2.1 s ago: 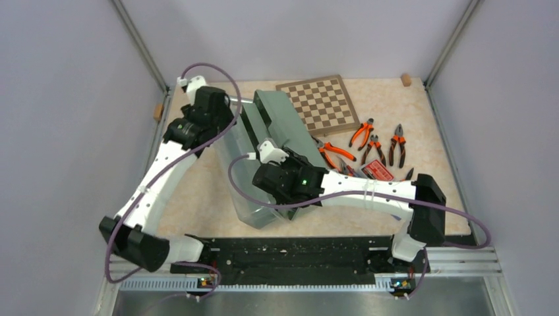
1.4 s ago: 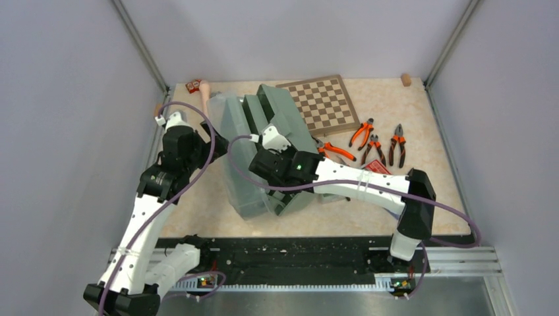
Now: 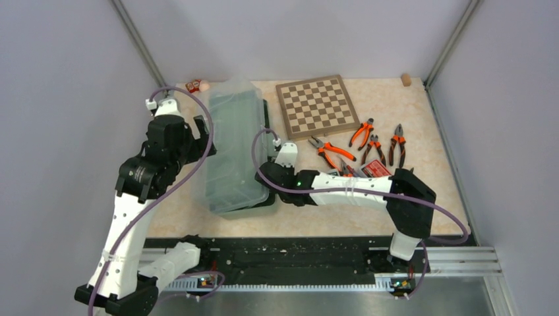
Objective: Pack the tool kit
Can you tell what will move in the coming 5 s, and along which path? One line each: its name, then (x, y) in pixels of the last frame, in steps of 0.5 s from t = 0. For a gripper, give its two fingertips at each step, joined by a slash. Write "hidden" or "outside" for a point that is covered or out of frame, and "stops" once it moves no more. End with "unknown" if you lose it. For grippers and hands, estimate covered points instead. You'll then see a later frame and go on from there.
robot's left gripper: (181, 150)/(210, 141) (194, 148)/(215, 141) (196, 142)/(221, 132) (191, 144)/(218, 136) (172, 143)/(200, 136) (143, 150)/(171, 141) (177, 145)/(204, 134) (192, 145)/(218, 135) (192, 148)/(218, 139) (170, 147)/(195, 140) (147, 158)/(173, 147)
robot's right gripper: (272, 179)/(273, 179) (275, 184)/(275, 184) (276, 185)/(276, 185) (276, 185)/(276, 185) (276, 184)/(276, 184) (280, 186)/(281, 186) (280, 185)/(281, 185) (280, 185)/(281, 185) (280, 185)/(281, 185) (281, 184)/(282, 184) (290, 183)/(290, 183)

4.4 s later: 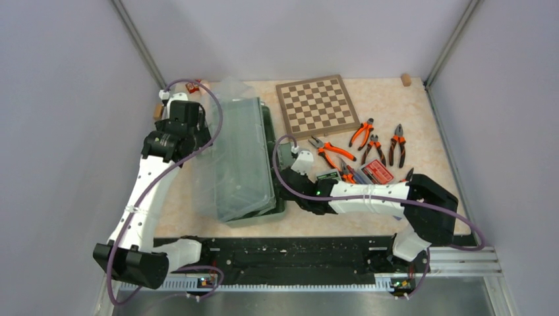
green toolbox with clear lid: (238, 153) (236, 154) (234, 155) (238, 154) (244, 153) (243, 153) (233, 158) (225, 160) stops
robot's left gripper: (175, 147)/(200, 140) (152, 153)/(178, 144) (143, 168)/(169, 151) (135, 173)/(158, 152) (172, 163)/(186, 142) (182, 146)/(190, 126) (155, 133)/(170, 112) (189, 136)/(206, 122) (212, 148)/(231, 138) (188, 150)/(212, 143) (166, 167)/(192, 160)
robot's right gripper: (281, 185)/(281, 185) (286, 182)/(287, 182) (293, 184)/(293, 184) (289, 183)/(290, 183) (303, 185)/(303, 185) (303, 185)/(304, 186) (303, 185)/(303, 186) (295, 188)/(296, 188) (292, 173)/(310, 179) (323, 162)/(347, 162) (319, 184)/(342, 180)

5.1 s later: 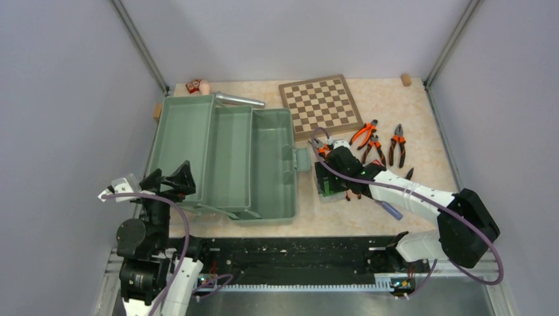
clear screw box with green label: (330, 186) (330, 186) (331, 184) (306, 181) (262, 177) (229, 175) (228, 181) (227, 183) (228, 184) stops
robot's left gripper: (160, 169)/(186, 160) (159, 167)/(185, 158) (160, 167)/(186, 159) (158, 167)/(185, 158) (153, 169)/(179, 159) (148, 172)/(176, 162) stops
robot's right gripper: (319, 186)/(342, 182) (319, 190)/(342, 186) (320, 190)/(340, 186) (316, 162)/(338, 156) (256, 166)/(271, 147) (232, 187)/(237, 164) (232, 194)/(233, 171) (232, 197)/(232, 174) (231, 197)/(231, 171) (228, 185)/(232, 158) (300, 137)/(324, 122)

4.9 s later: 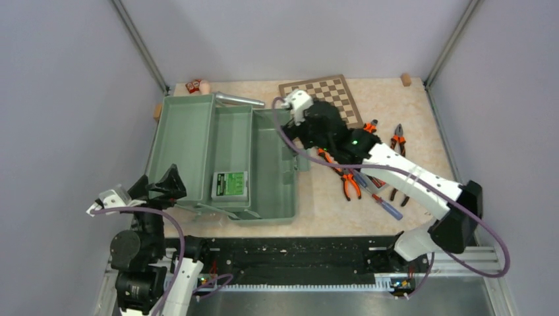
clear screw box with red label: (376, 175) (376, 175) (376, 175) (373, 177) (369, 181) (369, 181) (369, 164) (347, 140) (285, 121) (239, 135) (228, 142)
robot's left gripper: (146, 175)/(172, 164) (155, 175)/(182, 165) (160, 174)/(186, 164) stops
robot's right gripper: (285, 141)/(307, 122) (350, 157)/(377, 155) (371, 160)/(395, 168) (362, 165)/(384, 173) (355, 177)/(379, 182) (356, 180)/(378, 182) (359, 174)/(382, 176) (341, 141)/(364, 137) (279, 128)/(296, 113) (234, 142)/(243, 122) (224, 152)/(227, 131)

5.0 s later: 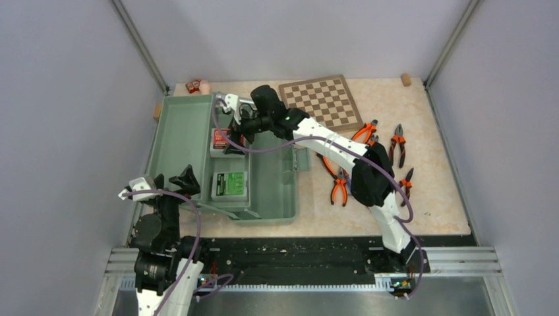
small blue-handled screwdriver: (348, 178) (348, 178) (348, 178) (348, 178) (348, 178) (348, 178) (351, 177) (354, 170) (359, 160) (357, 174) (356, 171)
robot's left gripper: (162, 174)/(188, 165) (162, 174)/(188, 165) (162, 174)/(188, 165) (162, 174)/(188, 165) (161, 175)/(187, 165) (161, 175)/(187, 165) (161, 175)/(187, 165) (161, 174)/(187, 165) (183, 147)/(209, 144) (210, 142)/(229, 141) (209, 142)/(228, 141)
robot's right gripper: (223, 152)/(227, 131) (226, 154)/(230, 133) (228, 136)/(237, 111) (304, 124)/(328, 115) (351, 167)/(371, 168) (350, 181)/(360, 182) (351, 181)/(358, 182) (354, 179)/(359, 179) (359, 164)/(363, 164) (357, 179)/(360, 179) (354, 172)/(360, 174)

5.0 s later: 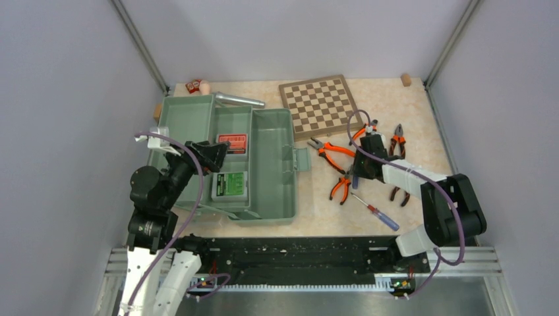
small blue-handled screwdriver: (356, 171) (357, 168) (345, 151) (319, 140) (303, 139) (274, 129) hidden hidden (185, 152) (180, 151) (178, 151)
robot's left gripper: (209, 142)/(228, 141) (216, 141)/(233, 140) (241, 143)/(257, 143) (283, 154)/(301, 157) (298, 156)/(308, 158) (278, 152)/(282, 152) (192, 148)/(197, 147) (184, 152)/(198, 151) (172, 150)/(198, 147) (179, 159)/(203, 155) (173, 160)/(195, 155)
robot's right gripper: (354, 171)/(360, 173) (361, 168)/(362, 168) (342, 146)/(343, 146) (316, 136)/(317, 136) (301, 141)/(302, 142) (298, 145)/(308, 147) (328, 154)/(352, 154) (340, 166)/(367, 166) (351, 180)/(377, 182) (352, 195)/(374, 196) (353, 196)/(368, 196)

